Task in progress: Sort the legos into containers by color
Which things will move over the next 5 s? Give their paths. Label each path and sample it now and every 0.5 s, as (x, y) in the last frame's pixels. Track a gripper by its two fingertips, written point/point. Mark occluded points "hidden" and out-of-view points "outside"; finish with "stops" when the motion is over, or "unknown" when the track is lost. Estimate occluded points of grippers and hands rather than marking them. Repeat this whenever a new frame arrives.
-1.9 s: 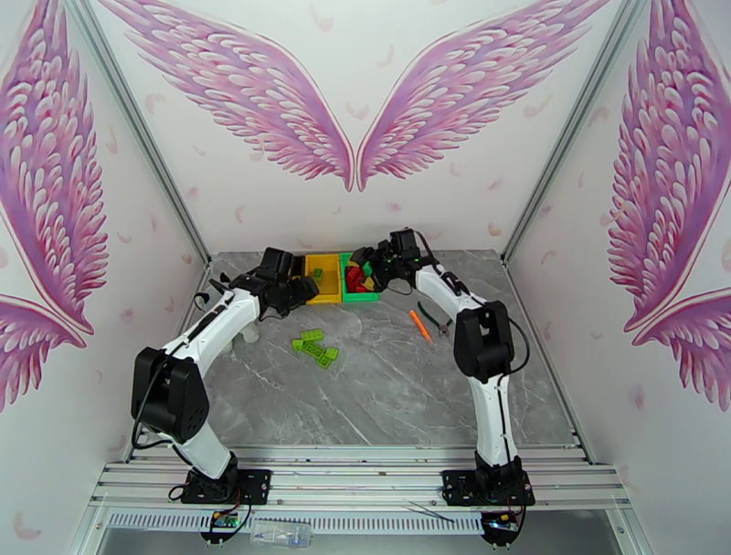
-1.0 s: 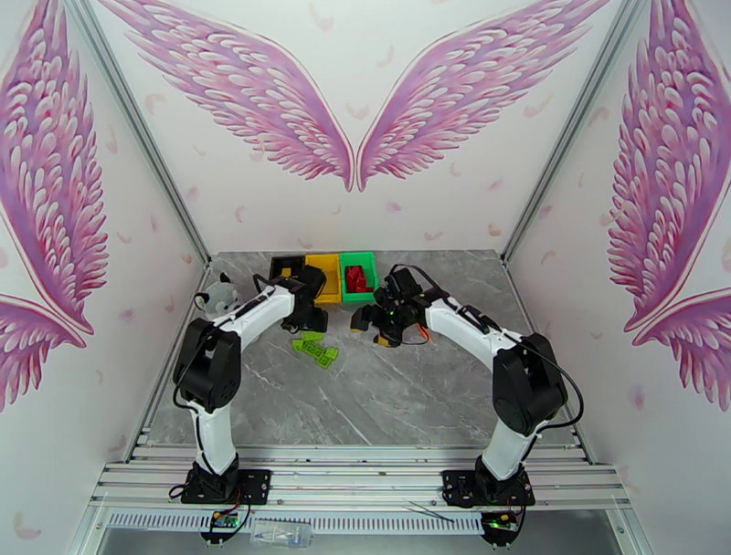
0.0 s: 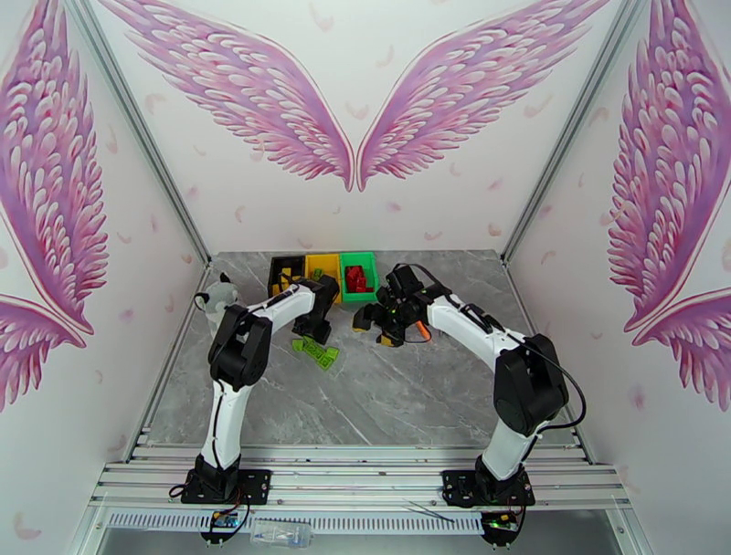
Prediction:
left gripper: (302, 332)/(322, 340) (308, 332)/(324, 340) (306, 312)/(324, 318) (304, 292)/(324, 295) (300, 280)/(323, 282) (295, 305)/(319, 307) (290, 330)/(315, 332) (286, 344)/(311, 346) (284, 342)/(308, 342) (289, 336)/(307, 336) (299, 316)/(313, 318)
right gripper: (385, 341)/(359, 330) (385, 341)/(359, 330) (385, 337)/(358, 325) (384, 332)/(358, 319) (383, 330)/(356, 318) (378, 341)/(351, 333) (373, 353)/(345, 347) (370, 359)/(342, 356) (370, 359)/(342, 355) (368, 355)/(340, 350) (362, 345)/(337, 337)

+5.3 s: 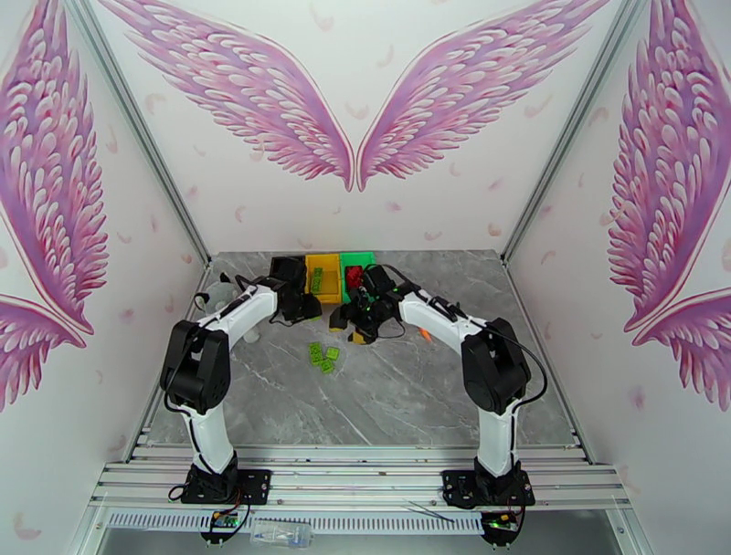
long green lego brick: (318, 353) (318, 353) (318, 353) (318, 353) (318, 353) (320, 351) (320, 281) hidden hidden (331, 271) (331, 271)
left gripper: (305, 304)/(316, 307) (307, 301)/(323, 305) (308, 299)/(329, 302) (307, 321)/(328, 323) (305, 349)/(326, 349) (310, 345)/(324, 341) (308, 277)/(321, 273) (315, 293)/(332, 292) (320, 315)/(342, 317) (320, 352)/(344, 353) (320, 342)/(340, 341)
right gripper: (359, 339)/(335, 329) (372, 339)/(347, 328) (385, 338)/(359, 327) (388, 346)/(361, 336) (388, 355)/(361, 348) (380, 352)/(354, 343) (359, 325)/(337, 312) (376, 337)/(352, 324) (392, 351)/(365, 340) (398, 368)/(369, 359) (389, 358)/(362, 350)

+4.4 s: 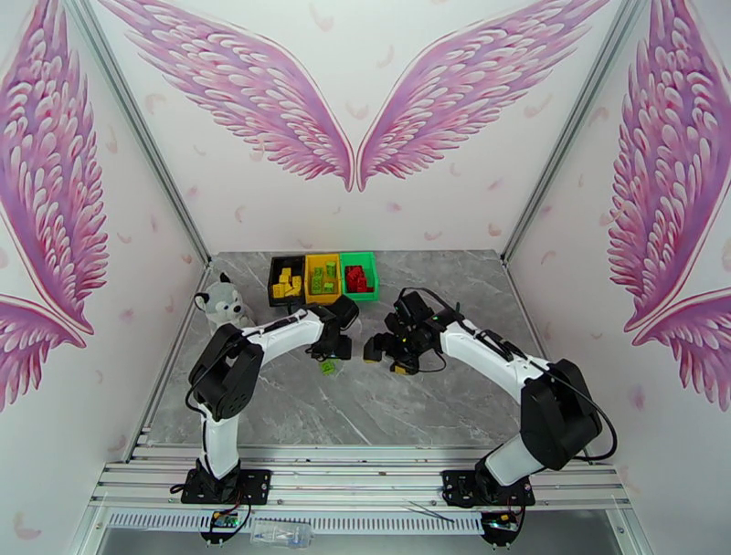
small green lego brick: (332, 353) (331, 344) (329, 334) (327, 312) (325, 287) (325, 280) stops
small green lego brick: (327, 367) (327, 367) (327, 367) (327, 367) (327, 367) (327, 367) (327, 368) (326, 360) (323, 314) (322, 286) (323, 284)
left gripper: (320, 354)/(345, 355) (320, 344)/(341, 343) (321, 334)/(337, 331) (317, 309)/(333, 305) (313, 279)/(329, 276) (313, 302)/(330, 299) (314, 339)/(333, 337) (315, 359)/(335, 358) (314, 317)/(329, 313) (311, 283)/(327, 276) (303, 265)/(328, 256)
right gripper: (400, 370)/(370, 361) (391, 360)/(363, 352) (382, 350)/(357, 342) (378, 336)/(354, 326) (375, 322)/(353, 307) (382, 332)/(358, 318) (390, 349)/(365, 337) (394, 359)/(367, 348) (375, 340)/(352, 327) (369, 327)/(347, 314) (384, 326)/(359, 312)

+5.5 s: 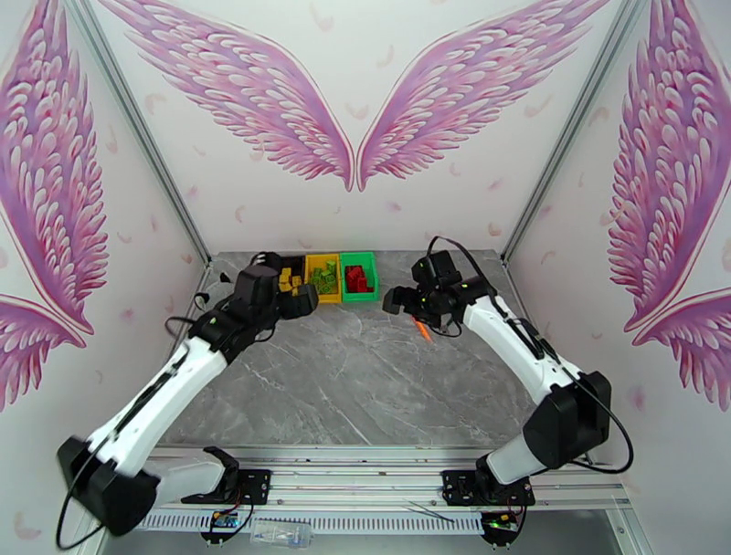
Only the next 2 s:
left gripper: (281, 296)/(307, 292) (212, 323)/(255, 313) (199, 335)/(244, 321) (207, 331)/(249, 320) (211, 328)/(253, 319)
right gripper: (412, 319)/(388, 309) (451, 314)/(416, 307) (465, 309)/(423, 306) (474, 308)/(428, 307) (479, 319)/(433, 320)

